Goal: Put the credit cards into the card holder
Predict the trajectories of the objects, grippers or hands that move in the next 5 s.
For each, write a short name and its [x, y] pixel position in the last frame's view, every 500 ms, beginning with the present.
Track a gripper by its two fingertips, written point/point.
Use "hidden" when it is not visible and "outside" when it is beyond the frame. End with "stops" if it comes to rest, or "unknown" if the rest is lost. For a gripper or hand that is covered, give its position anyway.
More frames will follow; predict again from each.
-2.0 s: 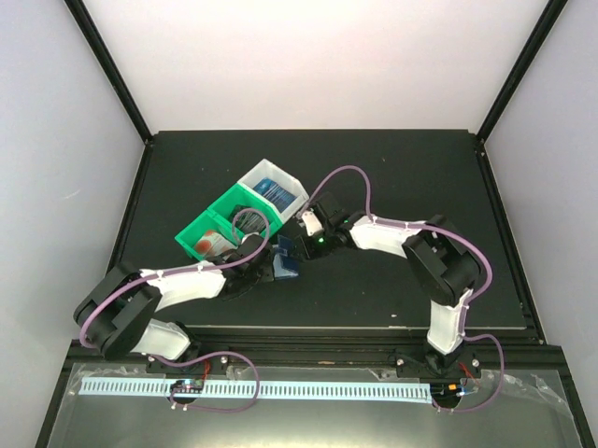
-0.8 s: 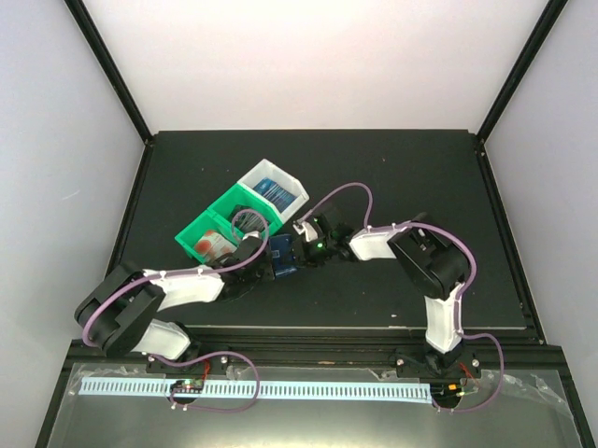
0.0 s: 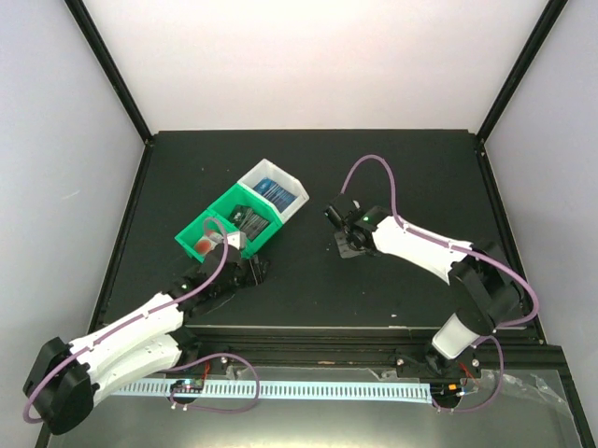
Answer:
robot's left gripper: [253, 265]/[269, 261] [248, 247]/[266, 243] [252, 246]/[272, 241] [284, 268]/[303, 265] [301, 271]/[319, 268] [307, 268]/[327, 266] [306, 264]/[323, 262] stops
robot's right gripper: [353, 243]/[357, 242] [360, 249]/[363, 247] [318, 256]/[332, 248] [338, 250]/[354, 246] [339, 255]/[349, 252] [338, 255]/[347, 252] [337, 245]/[346, 243] [339, 245]/[342, 244] [333, 249]/[333, 249] [330, 251]/[330, 251] [329, 252]/[329, 252]

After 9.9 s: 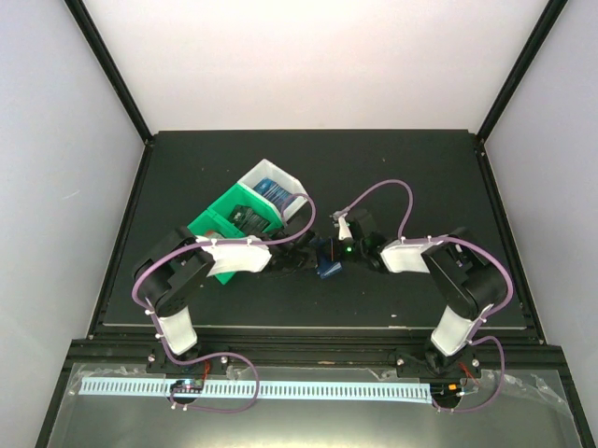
robot's left gripper: [308, 262]/[317, 260] [308, 261]/[317, 259] [308, 261]/[317, 259] [308, 261]/[317, 259] [309, 260]/[318, 257] [314, 255]/[321, 253] [310, 261]/[320, 259] [310, 263]/[318, 262] [310, 264]/[317, 264] [310, 264]/[317, 263] [319, 267]/[327, 266]
robot's right gripper: [321, 252]/[322, 252] [322, 252]/[322, 252] [322, 252]/[322, 252] [322, 252]/[322, 252] [326, 260]/[326, 260] [327, 261]/[328, 261] [326, 261]/[326, 261] [324, 259]/[324, 259] [321, 257]/[321, 256] [322, 261]/[323, 261] [338, 248]/[345, 248]

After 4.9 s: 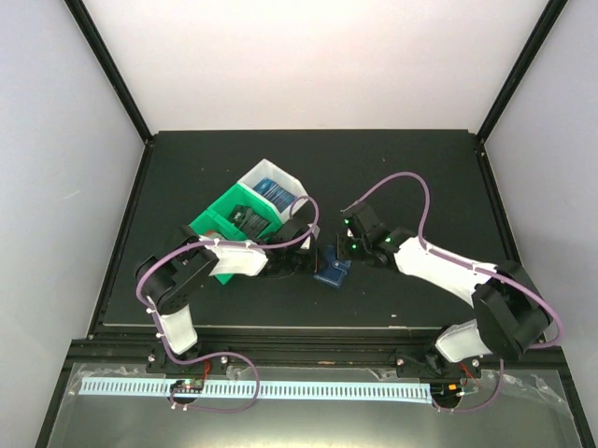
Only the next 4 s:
robot's left gripper: [318, 267]/[326, 266] [319, 268]/[327, 267] [319, 268]/[327, 267] [319, 268]/[327, 267] [319, 268]/[326, 267] [319, 268]/[326, 267] [312, 270]/[322, 269] [280, 242]/[302, 243] [213, 221]/[247, 225]
robot's right gripper: [335, 246]/[343, 246] [340, 267]/[343, 266] [338, 266]/[341, 265] [338, 265]/[341, 265] [338, 265]/[339, 265] [338, 266]/[338, 266] [339, 261]/[343, 261] [376, 226]/[395, 228] [435, 219]/[478, 226]

